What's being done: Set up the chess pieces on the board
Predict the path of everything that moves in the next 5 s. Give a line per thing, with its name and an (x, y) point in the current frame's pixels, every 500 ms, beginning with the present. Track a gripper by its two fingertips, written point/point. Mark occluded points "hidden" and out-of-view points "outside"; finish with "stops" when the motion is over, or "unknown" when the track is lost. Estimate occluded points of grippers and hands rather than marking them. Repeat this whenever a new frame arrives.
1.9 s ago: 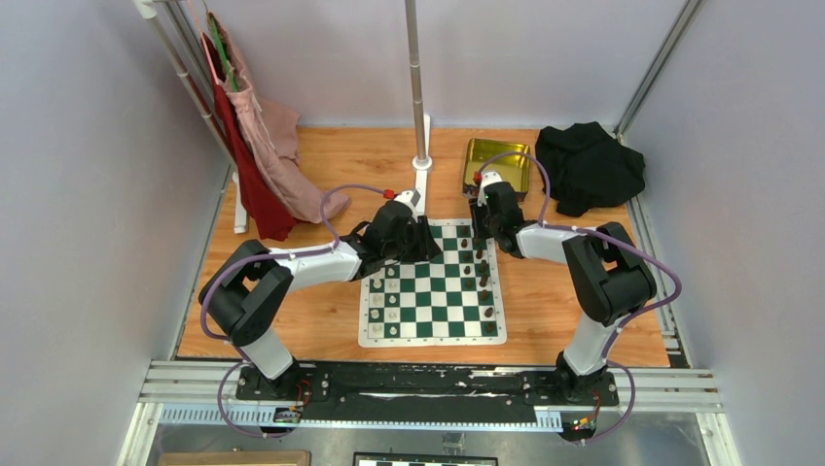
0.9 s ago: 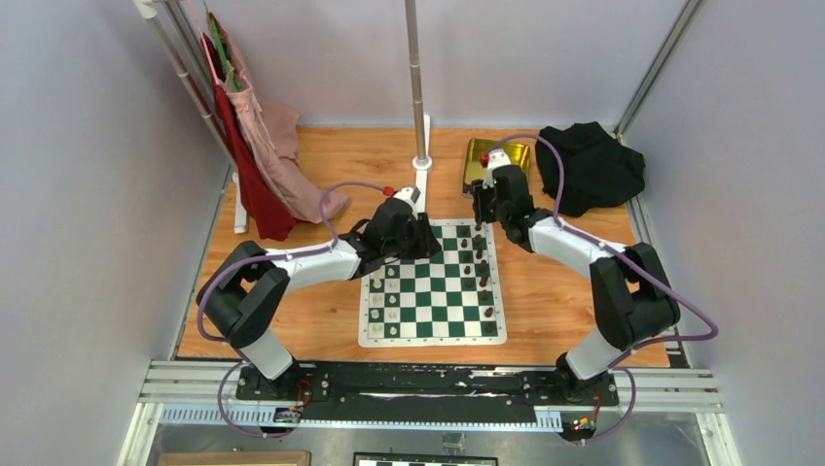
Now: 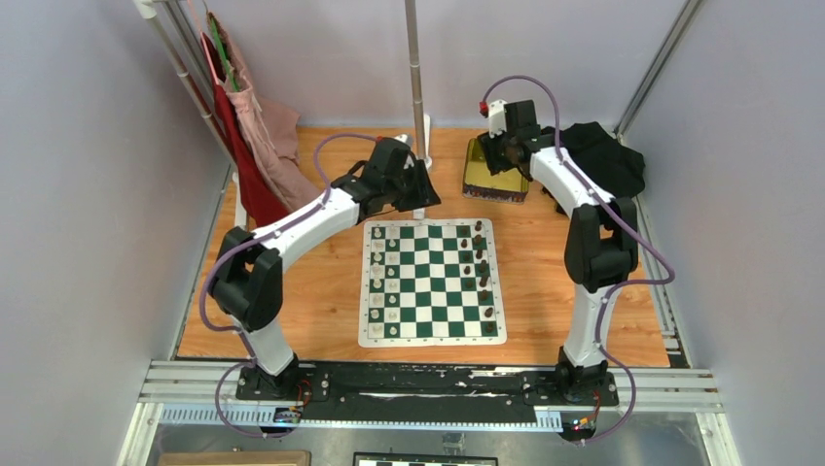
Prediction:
left gripper: (440, 201)/(433, 205) (434, 200)/(428, 203) (426, 206)/(419, 210) (416, 206)/(409, 209) (410, 205)/(404, 209) stops
right gripper: (490, 174)/(500, 171) (487, 184)/(498, 184) (486, 193)/(497, 190) (489, 189)/(498, 187) (487, 178)/(496, 177) (473, 168)/(483, 168) (466, 161)/(477, 163) (465, 157)/(476, 160) (464, 154)/(476, 157) (466, 155)/(477, 158) (469, 160)/(480, 162)

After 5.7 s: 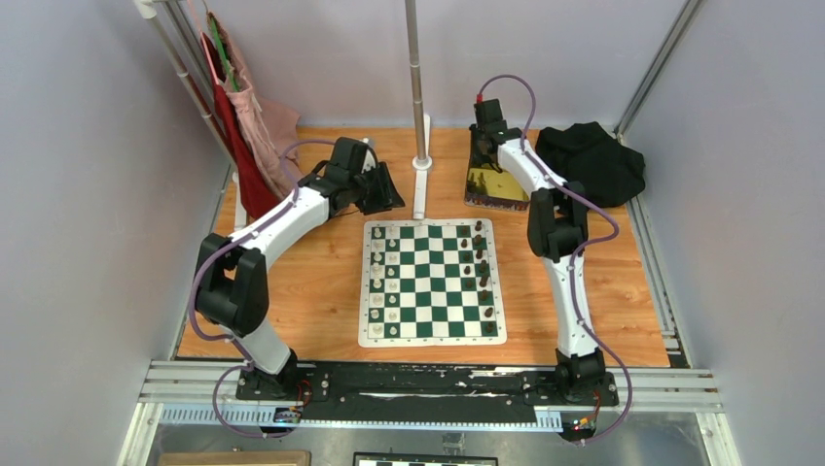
left gripper: (405, 203)/(398, 207) (406, 201)/(399, 205) (405, 199)/(399, 203) (405, 199)/(398, 203) (405, 200)/(398, 204) (405, 201)/(398, 205) (404, 198)/(397, 202) (396, 198)/(389, 202) (382, 213)/(375, 219) (374, 221)/(368, 227) (373, 219)/(367, 225)
right gripper: (473, 167)/(483, 169) (474, 167)/(484, 169) (475, 167)/(485, 169) (478, 167)/(485, 168) (480, 166)/(486, 167) (481, 166)/(487, 167) (491, 154)/(496, 155) (477, 174)/(482, 173) (478, 247)/(483, 244) (479, 301)/(484, 298) (473, 314)/(479, 311)

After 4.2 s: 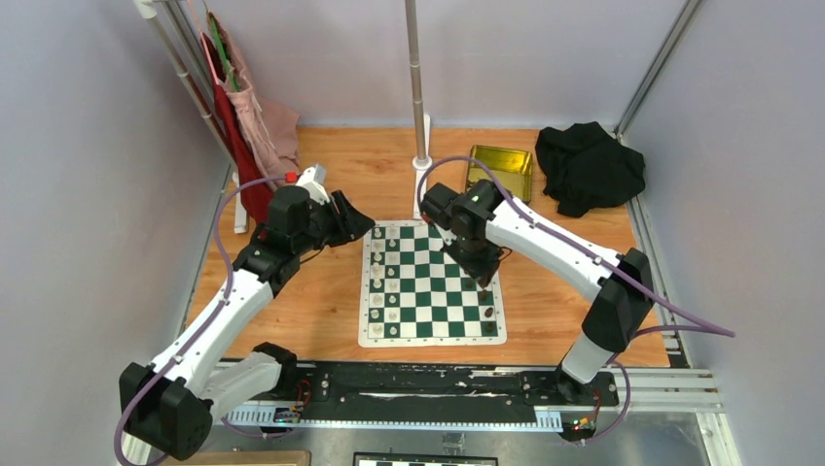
left gripper: (375, 223)/(369, 229) (374, 220)/(367, 226) (373, 218)/(366, 225) (373, 217)/(366, 223) (374, 216)/(368, 222) (375, 215)/(369, 221) (376, 215)/(369, 221) (376, 213)/(370, 220) (384, 208)/(377, 215) (403, 196)/(396, 202) (413, 186)/(406, 191)
right gripper: (482, 286)/(487, 283) (476, 309)/(481, 307) (471, 317)/(476, 315) (470, 318)/(475, 316) (470, 317)/(476, 314) (470, 317)/(476, 314) (469, 314)/(478, 311) (466, 308)/(476, 304) (461, 265)/(471, 261) (466, 195)/(475, 193) (479, 191)/(488, 188)

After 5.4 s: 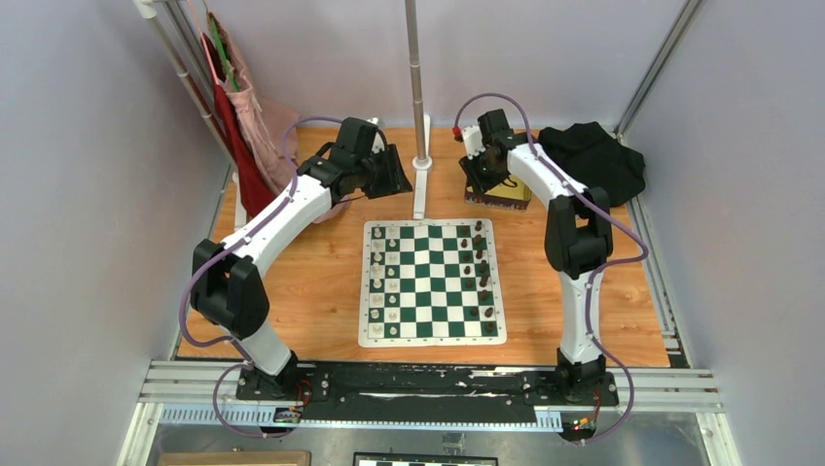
right gripper: (477, 194)/(486, 192) (475, 185)/(484, 183) (470, 172)/(480, 171) (468, 165)/(478, 167) (465, 161)/(475, 164) (469, 161)/(479, 163) (478, 164)/(487, 165) (487, 167)/(496, 167) stops

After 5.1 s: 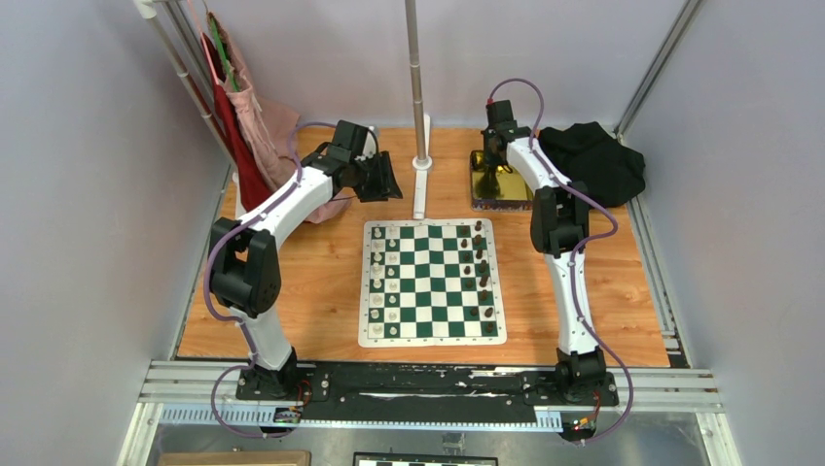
gold metal tin: (503, 179) (505, 179) (484, 176) (458, 171) stops
dark chess pawn: hidden hidden hidden hidden hidden hidden hidden hidden (466, 265) (465, 293) (467, 302)
left gripper: (402, 196)/(394, 198) (396, 190)/(389, 194) (390, 197)/(384, 202) (387, 209)/(380, 214) (389, 207)/(382, 211) (392, 202)/(386, 206) (393, 202)/(386, 206) (389, 201)/(383, 206) (382, 209)/(376, 214) (378, 210)/(371, 216) (376, 211)/(370, 217)
right gripper: (489, 167)/(495, 167) (495, 158)/(501, 159) (489, 160)/(494, 160) (486, 169)/(491, 167) (483, 159)/(489, 158) (491, 159)/(496, 157) (491, 166)/(496, 165) (476, 209)/(481, 207) (464, 267)/(469, 264) (463, 296)/(468, 293) (464, 305)/(469, 302)

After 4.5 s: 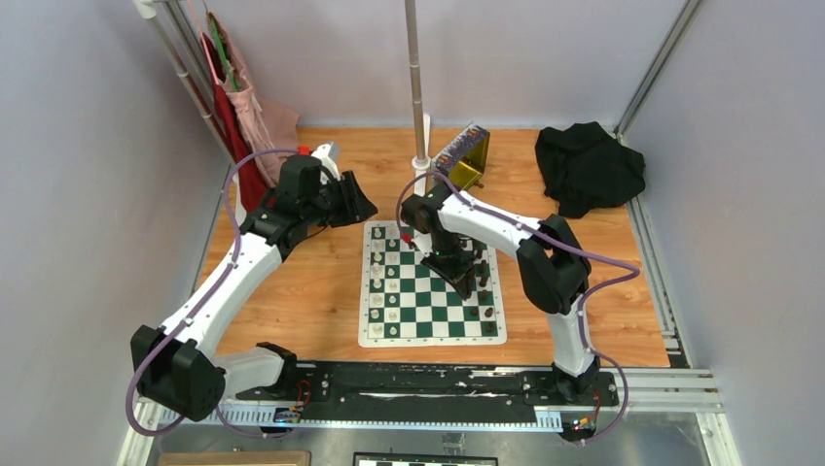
right gripper: (463, 297)/(468, 295) (464, 305)/(469, 302) (467, 301)/(472, 299) (468, 300)/(473, 298) (469, 300)/(476, 296) (469, 300)/(476, 296) (468, 300)/(477, 295) (466, 282)/(475, 277) (462, 236)/(471, 232) (477, 200)/(486, 197) (478, 192)/(487, 190)

